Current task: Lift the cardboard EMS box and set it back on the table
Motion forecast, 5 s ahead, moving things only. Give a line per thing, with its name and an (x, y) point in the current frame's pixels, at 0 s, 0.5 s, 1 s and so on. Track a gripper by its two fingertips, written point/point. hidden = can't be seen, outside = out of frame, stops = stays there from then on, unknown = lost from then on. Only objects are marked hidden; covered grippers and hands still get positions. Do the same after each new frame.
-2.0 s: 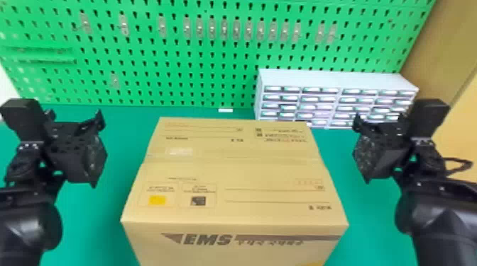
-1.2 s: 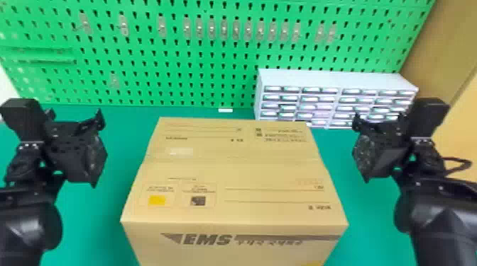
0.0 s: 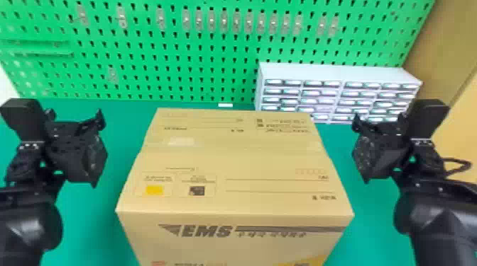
cardboard EMS box: (235, 190) (235, 186) (235, 183) (236, 180) stops
left gripper: (51, 111)/(99, 111) (51, 111)/(99, 111) (51, 111)/(99, 111) (51, 111)/(99, 111) (51, 112)/(99, 112) (52, 113)/(100, 113) (54, 115)/(102, 116) (58, 120)/(105, 121) (62, 126)/(108, 126) (65, 125)/(110, 126) (68, 125)/(111, 125)
right gripper: (356, 115)/(402, 114) (356, 115)/(402, 114) (356, 115)/(402, 114) (355, 114)/(402, 114) (355, 115)/(401, 114) (354, 115)/(400, 114) (354, 117)/(400, 116) (352, 123)/(398, 122) (350, 129)/(396, 129) (350, 128)/(393, 129) (350, 127)/(390, 129)

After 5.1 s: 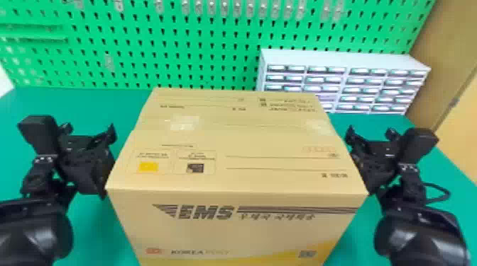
cardboard EMS box: (236, 178) (236, 178) (236, 178) (236, 178) (233, 178) (228, 177) (226, 176) (223, 176) (221, 172) (220, 161) (219, 148)
left gripper: (69, 125)/(112, 125) (75, 122)/(110, 123) (79, 121)/(114, 121) (90, 118)/(124, 120) (98, 118)/(131, 121) (102, 117)/(135, 121) (102, 116)/(135, 121) (102, 116)/(135, 121) (101, 111)/(134, 117) (97, 100)/(131, 105) (92, 84)/(126, 90)
right gripper: (350, 127)/(390, 129) (356, 124)/(382, 126) (350, 122)/(376, 124) (343, 118)/(369, 120) (335, 116)/(361, 118) (330, 115)/(354, 117) (326, 115)/(351, 116) (323, 114)/(348, 116) (321, 109)/(346, 111) (320, 95)/(346, 96) (322, 80)/(349, 81)

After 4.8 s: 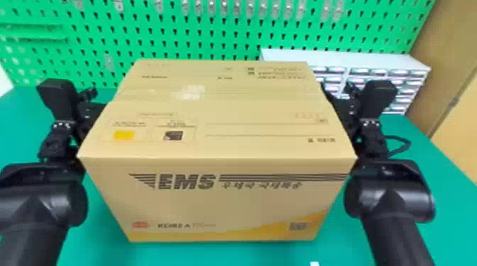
cardboard EMS box: (219, 151) (218, 144) (219, 144) (219, 156) (219, 171) (221, 176) stops
left gripper: (93, 88)/(127, 94) (90, 78)/(125, 84) (90, 77)/(125, 83) (92, 90)/(127, 95) (98, 107)/(131, 112) (102, 115)/(135, 120) (103, 118)/(135, 122) (101, 120)/(133, 123) (90, 121)/(123, 124) (79, 121)/(113, 124) (72, 121)/(106, 123)
right gripper: (321, 83)/(348, 84) (322, 75)/(350, 77) (323, 75)/(351, 77) (320, 88)/(347, 90) (317, 104)/(343, 105) (316, 111)/(342, 112) (315, 115)/(341, 117) (317, 118)/(342, 119) (334, 121)/(360, 122) (350, 124)/(377, 125) (356, 125)/(384, 126)

